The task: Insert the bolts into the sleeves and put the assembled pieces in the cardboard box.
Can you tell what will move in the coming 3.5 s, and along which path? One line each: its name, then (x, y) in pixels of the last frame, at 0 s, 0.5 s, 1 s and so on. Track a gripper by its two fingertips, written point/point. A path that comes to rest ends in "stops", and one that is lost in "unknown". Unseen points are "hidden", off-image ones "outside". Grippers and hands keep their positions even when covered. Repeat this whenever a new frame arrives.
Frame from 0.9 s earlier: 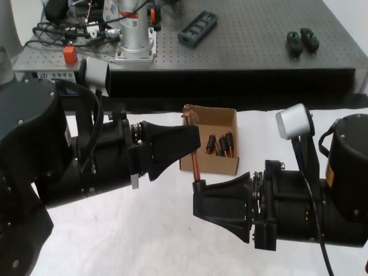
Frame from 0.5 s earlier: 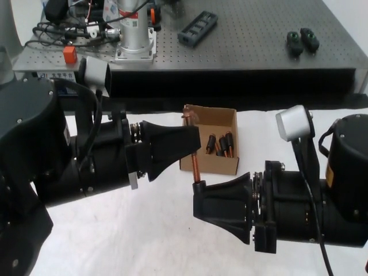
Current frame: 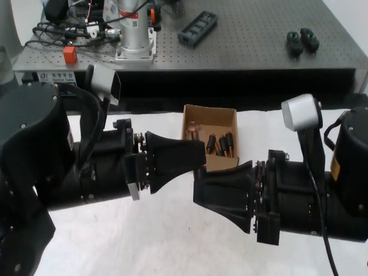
copper-colored bolt: (197, 162) (234, 120) (215, 133) (200, 143) (194, 148) stops
black sleeve: (201, 185) (233, 113) (214, 126) (200, 137) (195, 145) stops
left gripper: (205, 152)/(201, 158) (187, 136)/(184, 145) (123, 200)/(128, 219) (76, 248)/(84, 268) (59, 267)/(62, 275) (59, 267)/(62, 275) outside outside
right gripper: (194, 191)/(196, 187) (227, 113)/(229, 117) (206, 120)/(216, 131) (217, 143)/(229, 159) (267, 194)/(274, 211) (289, 250)/(292, 258) outside (298, 260)/(301, 269)

